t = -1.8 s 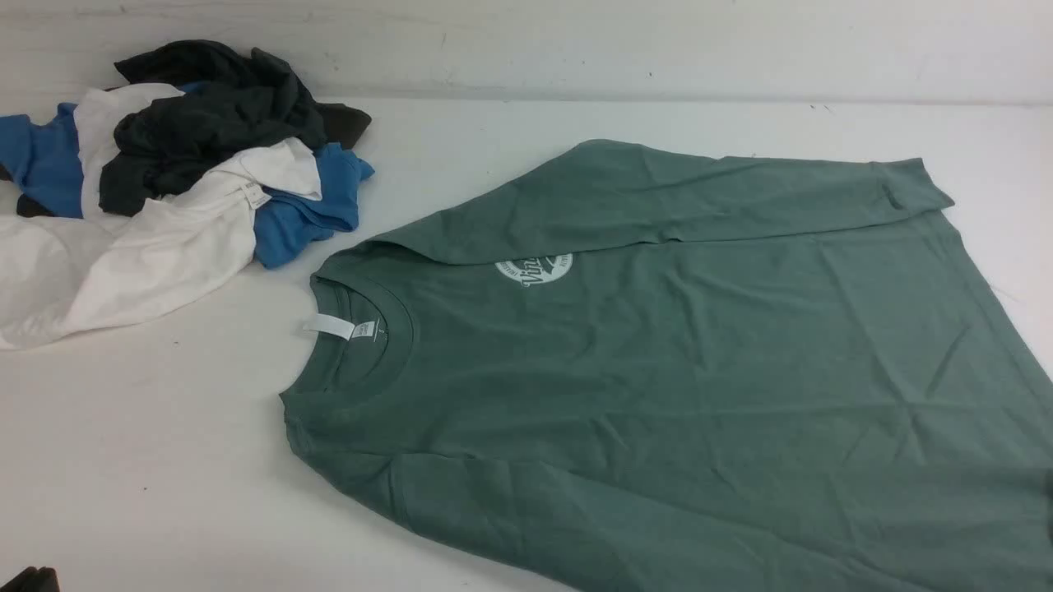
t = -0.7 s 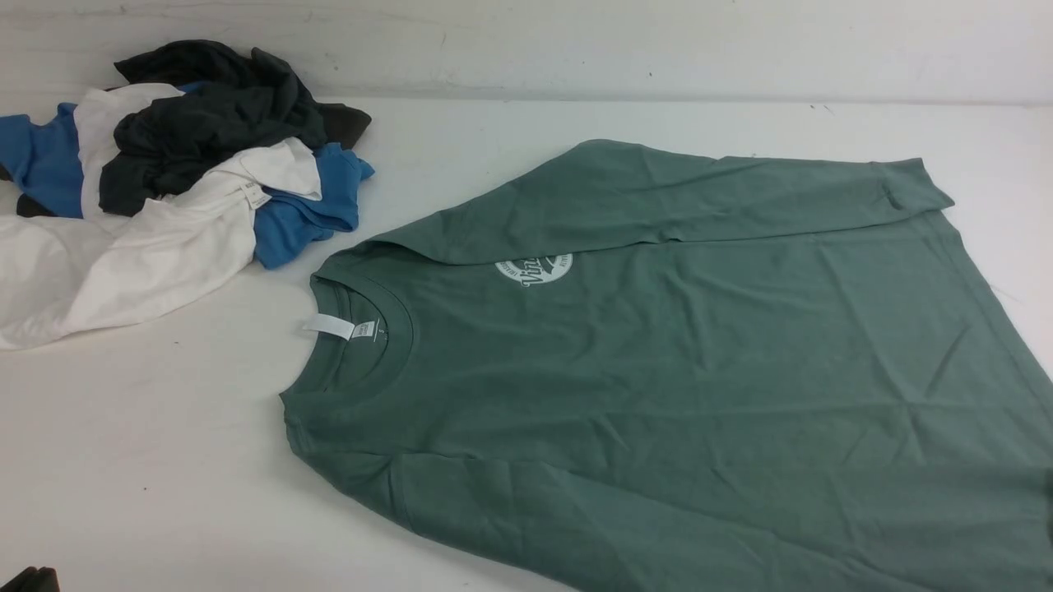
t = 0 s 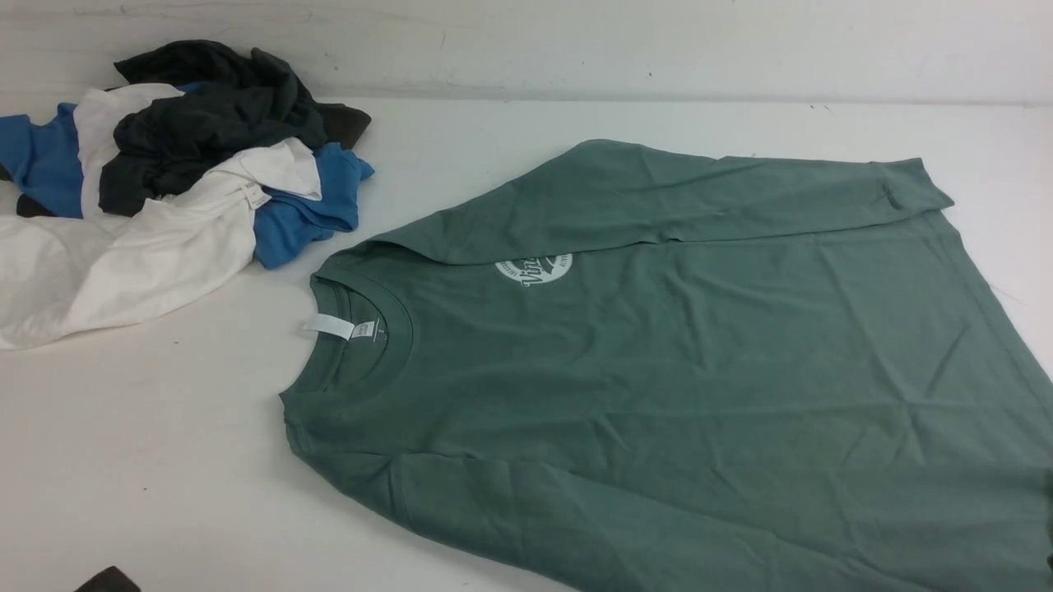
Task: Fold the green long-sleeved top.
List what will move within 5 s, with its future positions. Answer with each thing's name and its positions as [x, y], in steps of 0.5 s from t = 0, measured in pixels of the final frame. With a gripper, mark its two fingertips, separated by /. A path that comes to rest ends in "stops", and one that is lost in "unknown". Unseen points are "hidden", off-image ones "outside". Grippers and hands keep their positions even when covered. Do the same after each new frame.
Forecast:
robot's left gripper: [115, 587]/[115, 587] [87, 512]/[87, 512] [257, 484]/[257, 484] [292, 567]/[292, 567] [293, 583]/[293, 583] [288, 585]/[290, 584] [287, 581]/[288, 581] [286, 581]/[288, 580] [284, 570]/[287, 569] [263, 509]/[289, 502] [268, 455]/[313, 441]
robot's right gripper: outside outside outside outside outside outside outside outside [1032, 161]/[1034, 161] [943, 218]/[990, 217] [1008, 111]/[1036, 113]

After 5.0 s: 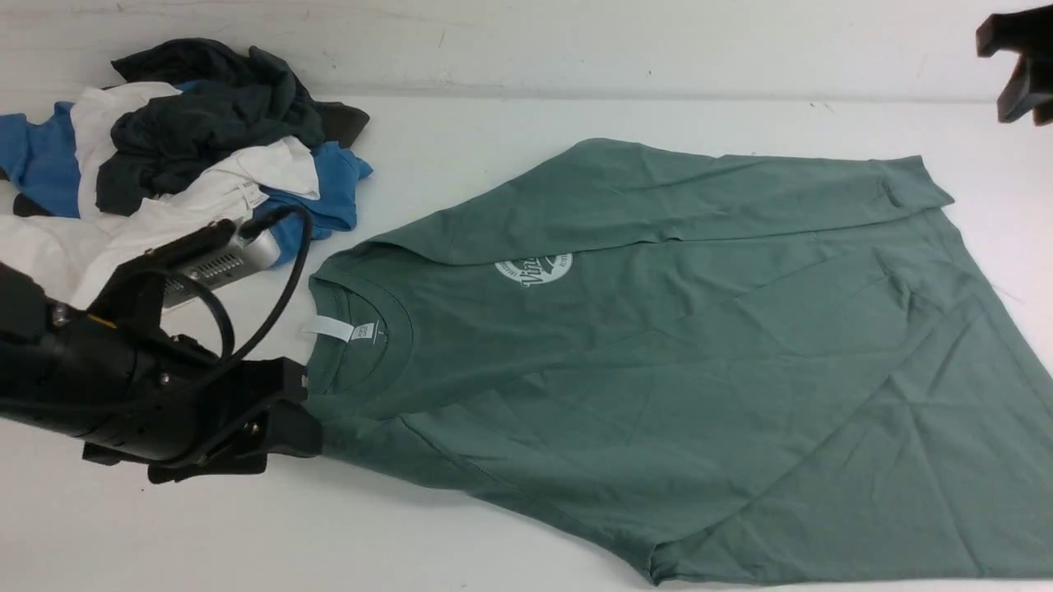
green long-sleeved top: [717, 367] [717, 367] [717, 367] [714, 370] [633, 421] [602, 429] stops
robot's left gripper: [268, 455]/[313, 441] [296, 464]/[337, 446] [315, 443]/[352, 418] [319, 454]/[321, 452] [217, 590]/[220, 590] [130, 564]/[135, 563] [99, 531]/[133, 521] [112, 535]/[151, 522] [113, 532]/[152, 519] [114, 529]/[153, 516] [95, 501]/[135, 490]
robot's right gripper: [1008, 111]/[1036, 113] outside [1050, 315]/outside [1035, 317]/[1041, 317] outside outside [967, 325]/[977, 326] [860, 197]/[893, 202] [825, 231]/[855, 237] [834, 232]/[836, 232] [907, 164]/[908, 164]

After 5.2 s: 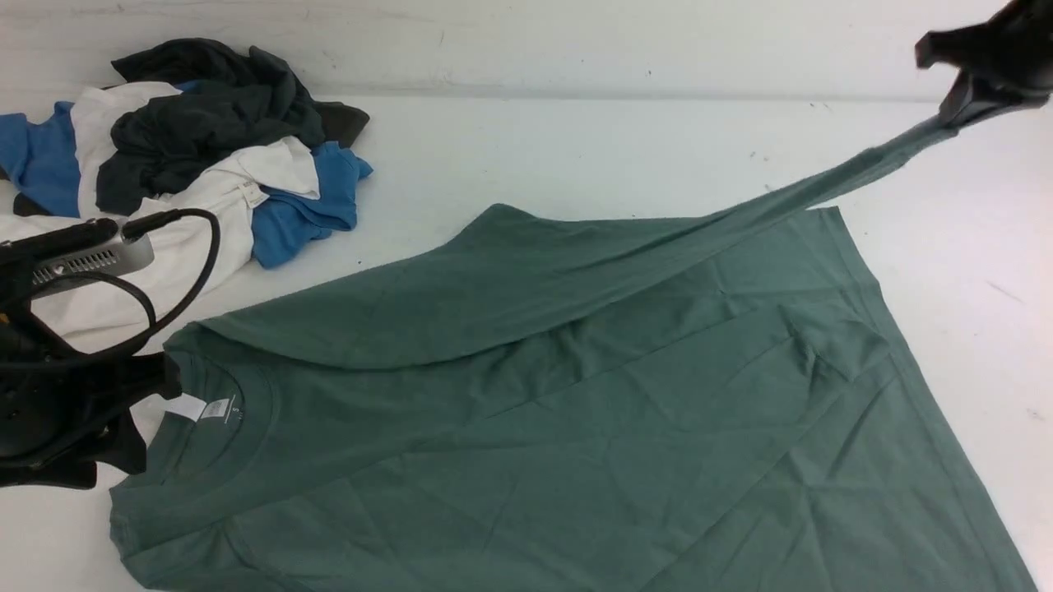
green long-sleeved top: [596, 428] [602, 441] [602, 442] [602, 443] [602, 444] [602, 444] [602, 444] [602, 444] [602, 444] [602, 444] [614, 464]
robot's left gripper: [96, 470]/[137, 458] [102, 470]/[142, 459] [103, 470]/[143, 459] [95, 538]/[137, 528] [148, 589]/[186, 575] outside/[248, 564] outside/[243, 583] outside outside outside outside
robot's right gripper: [953, 112]/[955, 112] [1038, 385]/[1041, 386] [994, 543]/[1024, 551] [1019, 563]/outside [1024, 572]/outside [1018, 558]/outside [1014, 576]/outside outside outside outside outside

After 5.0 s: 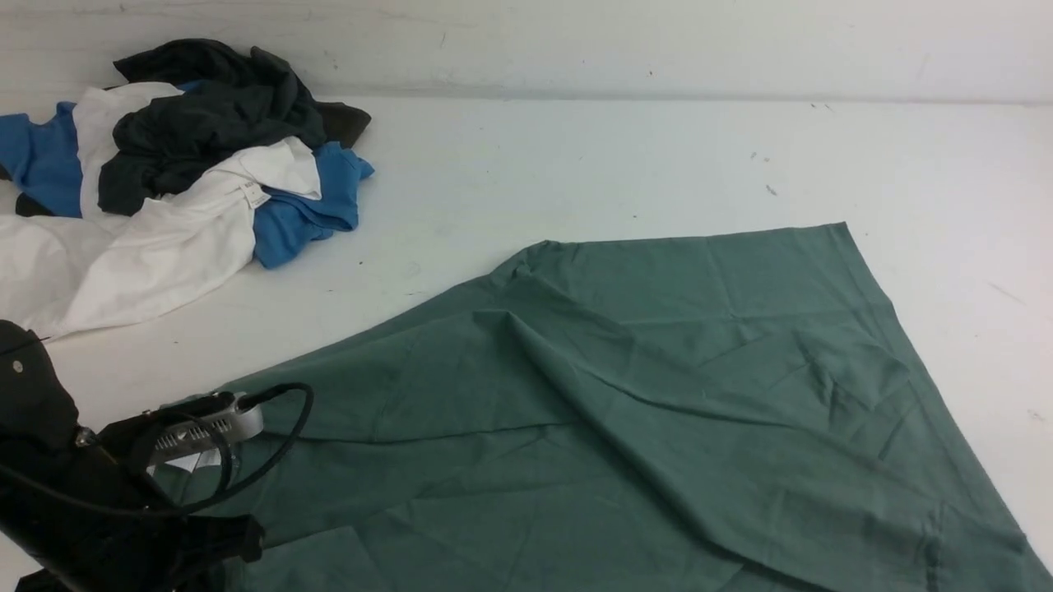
green long-sleeved top: [614, 464] [620, 428] [612, 391] [599, 358] [592, 332] [581, 327] [576, 326] [576, 326] [576, 326] [614, 339] [678, 361]
robot's left gripper: outside [204, 558]/[206, 558] [242, 370]/[243, 369] [290, 339]/[291, 338] [283, 313]/[284, 313] [276, 293]/[293, 279] [262, 326]/[292, 305] [266, 337]/[297, 317] [266, 337]/[297, 317] [257, 308]/[286, 291] [250, 336]/[258, 333]
robot's right gripper: outside outside [1010, 195]/[1015, 194] [873, 178]/[877, 177] [874, 187]/[877, 186] [845, 173]/[870, 171] [854, 164]/[907, 161] [855, 281]/[910, 287] [844, 290]/[897, 296] [909, 287]/[913, 287] [1020, 386]/[1025, 387]

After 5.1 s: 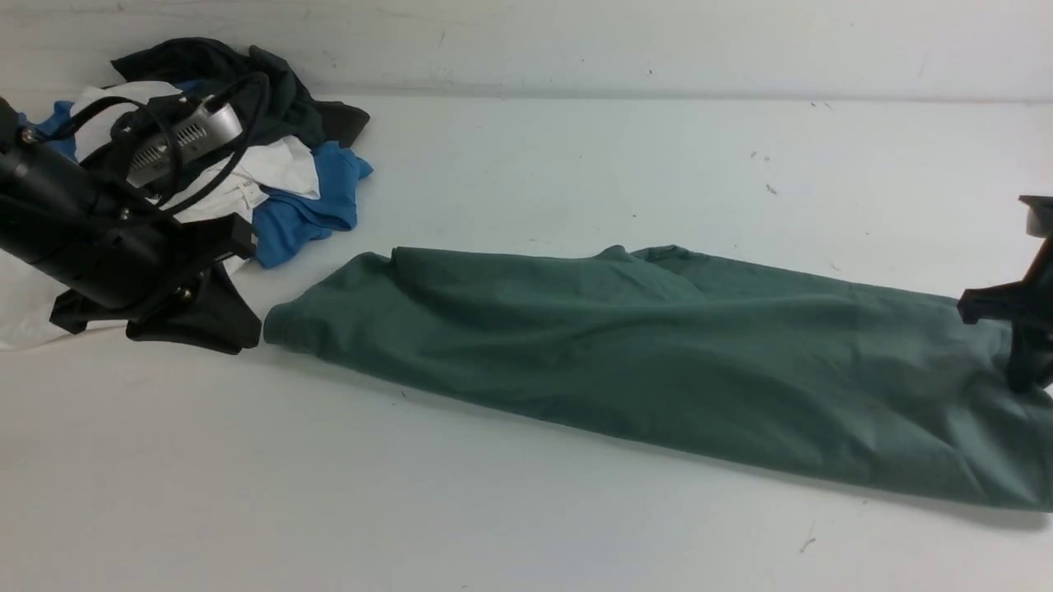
green long-sleeved top: [691, 365] [691, 367] [691, 367] [637, 368] [480, 352] [450, 362] [486, 383] stops
robot's left gripper: [243, 339]/[253, 335] [237, 322]/[281, 307] [281, 352]/[323, 334] [289, 362]/[294, 359] [45, 207]/[52, 204] [426, 197]/[431, 195] [587, 321]/[593, 321] [580, 277]/[626, 264] [398, 157]/[402, 155] [344, 184]/[344, 184] [344, 184]/[344, 184]
robot's right gripper: [1020, 386]/[1025, 386] [992, 356]/outside [985, 310]/outside [959, 284]/[1034, 304] outside outside outside outside outside outside outside

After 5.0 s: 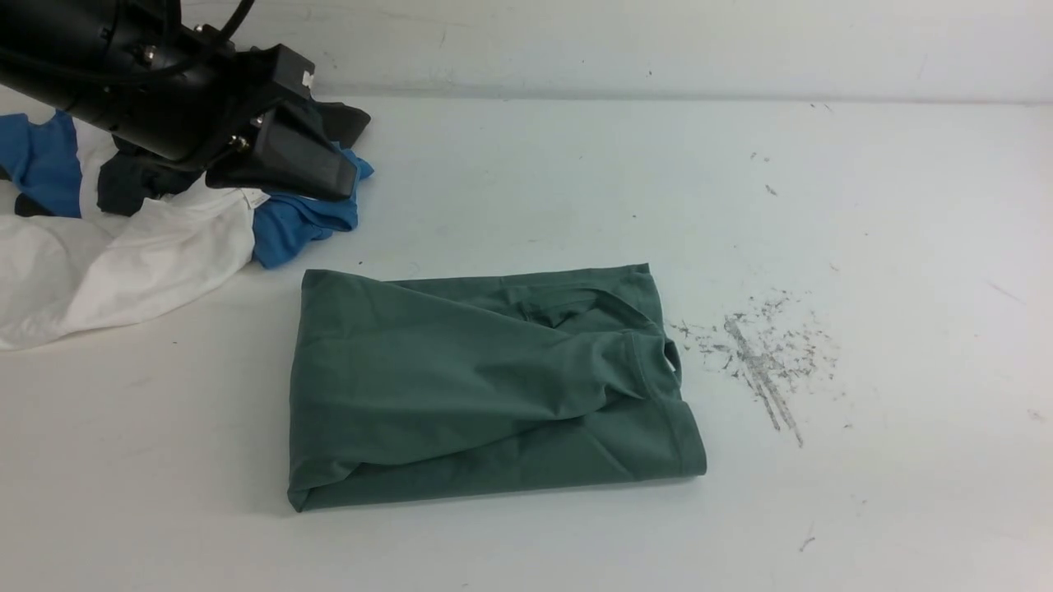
robot's left gripper: [344, 184]/[344, 184] [344, 184]/[344, 184] [319, 192]/[319, 192] [193, 231]/[193, 231] [182, 412]/[182, 412] [193, 423]/[193, 423] [182, 398]/[182, 398] [30, 530]/[30, 530] outside outside [22, 565]/[22, 565]

